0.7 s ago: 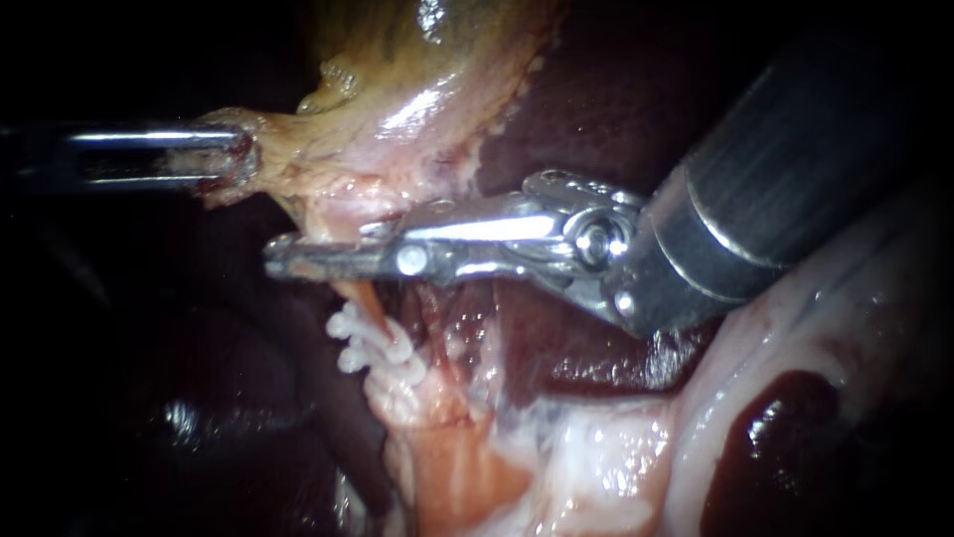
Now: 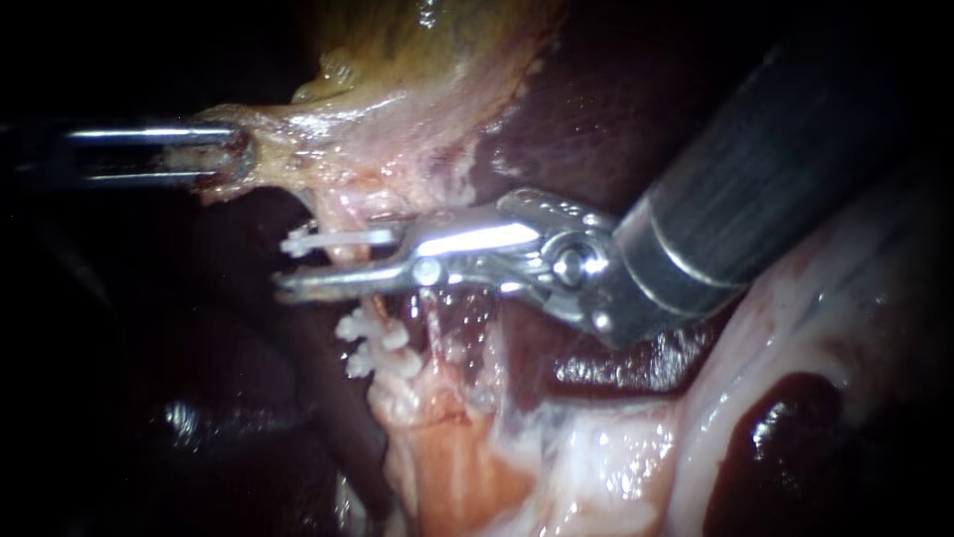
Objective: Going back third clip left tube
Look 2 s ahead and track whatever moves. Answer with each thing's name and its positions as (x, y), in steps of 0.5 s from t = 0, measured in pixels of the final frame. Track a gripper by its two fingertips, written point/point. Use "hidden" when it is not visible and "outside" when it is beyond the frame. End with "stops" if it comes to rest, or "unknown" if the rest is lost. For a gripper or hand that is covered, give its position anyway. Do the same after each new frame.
white plastic clip: (337, 239) (337, 237) (338, 237) (355, 240) (396, 255)
yellow-green gallbladder: (413, 81) (411, 79) (411, 79) (425, 84) (446, 92)
left gripper: (252, 143)/(249, 167) (249, 143)/(246, 167) (250, 145)/(247, 169) (273, 148)/(270, 172) (338, 155)/(335, 179)
right gripper: (294, 243)/(276, 289) (373, 243)/(350, 325) (516, 248)/(519, 352) (559, 249)/(566, 352) (565, 251)/(574, 358)

